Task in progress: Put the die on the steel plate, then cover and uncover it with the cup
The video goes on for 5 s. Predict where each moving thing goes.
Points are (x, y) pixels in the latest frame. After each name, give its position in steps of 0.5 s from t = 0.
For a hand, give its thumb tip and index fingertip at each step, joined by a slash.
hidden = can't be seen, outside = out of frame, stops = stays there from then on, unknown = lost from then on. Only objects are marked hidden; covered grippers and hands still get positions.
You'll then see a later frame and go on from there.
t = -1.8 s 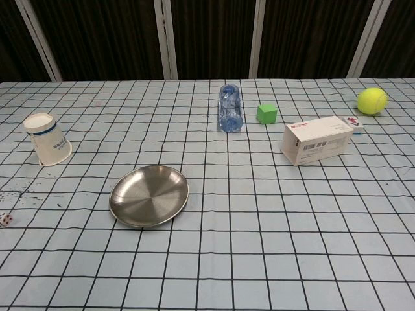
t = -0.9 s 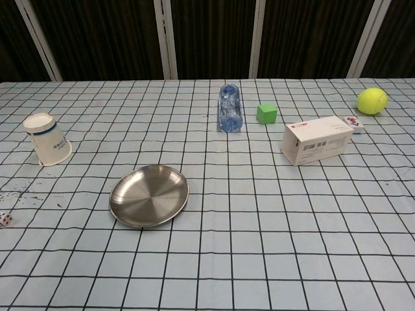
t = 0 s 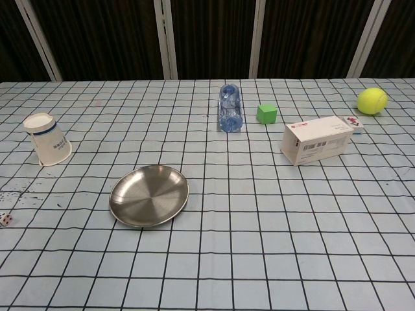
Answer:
small white die: (5, 220) (5, 220) (5, 220) (5, 220) (5, 220) (4, 221) (28, 198) (96, 181) (142, 182) (154, 200) (158, 210)
five-fingered robot hand with orange thumb: outside (0, 214)/(4, 189) (0, 221)/(9, 199) (0, 225)/(10, 206) (0, 226)/(9, 211) (0, 225)/(7, 212) (23, 203)/(31, 190) (92, 187)/(100, 173) (139, 188)/(147, 174) (139, 205)/(163, 159) (112, 172)/(146, 99)

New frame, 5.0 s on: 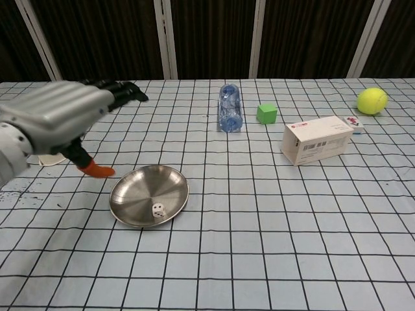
five-fingered robot hand with orange thumb: (112, 172)/(146, 99) (38, 135)/(63, 68) (25, 137)/(53, 84) (18, 138)/(48, 98) (21, 137)/(45, 106) (31, 133)/(51, 110) (41, 131)/(60, 110) (47, 134)/(66, 112) (44, 135)/(64, 114) (41, 136)/(60, 115) (43, 135)/(59, 116)

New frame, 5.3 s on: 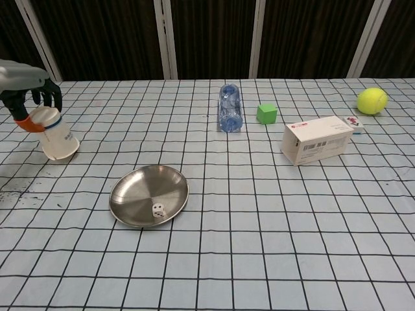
white paper cup with blue stripe: (55, 133) (68, 129) (106, 147) (133, 170) (148, 175) (153, 182) (153, 182) (156, 186) (162, 192) (157, 191) (147, 172)
round steel plate: (149, 196) (149, 196) (149, 196) (149, 196) (149, 196) (149, 196) (149, 196) (151, 198) (154, 203) (154, 202) (148, 192)
five-fingered robot hand with orange thumb: (43, 129)/(58, 110) (50, 120)/(75, 102) (90, 138)/(118, 120) (119, 164)/(144, 144) (134, 172)/(158, 150) (139, 178)/(164, 157) (140, 180)/(165, 158) (145, 186)/(169, 163) (152, 193)/(176, 170) (146, 191)/(169, 169) (136, 173)/(158, 152)

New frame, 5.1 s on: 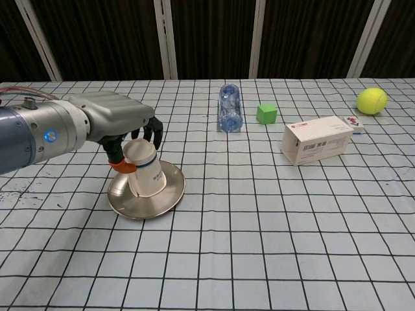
white paper cup with blue stripe: (145, 168) (165, 178) (160, 189) (157, 174) (175, 170) (167, 181) (158, 180) (169, 168) (170, 173) (142, 179) (179, 164)
round steel plate: (147, 189) (158, 195) (159, 198) (157, 190) (167, 190) (166, 195) (159, 197) (159, 193) (164, 193) (152, 195) (152, 195)
five-fingered robot hand with orange thumb: (134, 168)/(156, 148) (154, 179)/(176, 157) (148, 189)/(171, 166) (148, 175)/(169, 155) (169, 175)/(189, 155) (159, 187)/(181, 166) (150, 186)/(172, 165) (162, 174)/(182, 155) (163, 179)/(184, 160) (133, 183)/(156, 165) (172, 169)/(192, 150)

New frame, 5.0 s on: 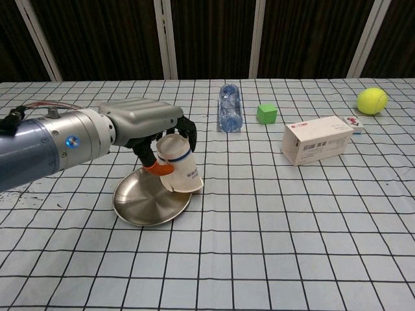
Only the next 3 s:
white paper cup with blue stripe: (179, 164) (146, 120) (86, 91) (61, 120) (65, 134) (75, 139) (73, 142)
five-fingered robot hand with orange thumb: (172, 169)/(192, 150) (139, 125)/(157, 101) (81, 94)/(95, 72) (57, 121)/(71, 105) (60, 135)/(76, 120) (69, 141)/(86, 123) (61, 143)/(91, 94)

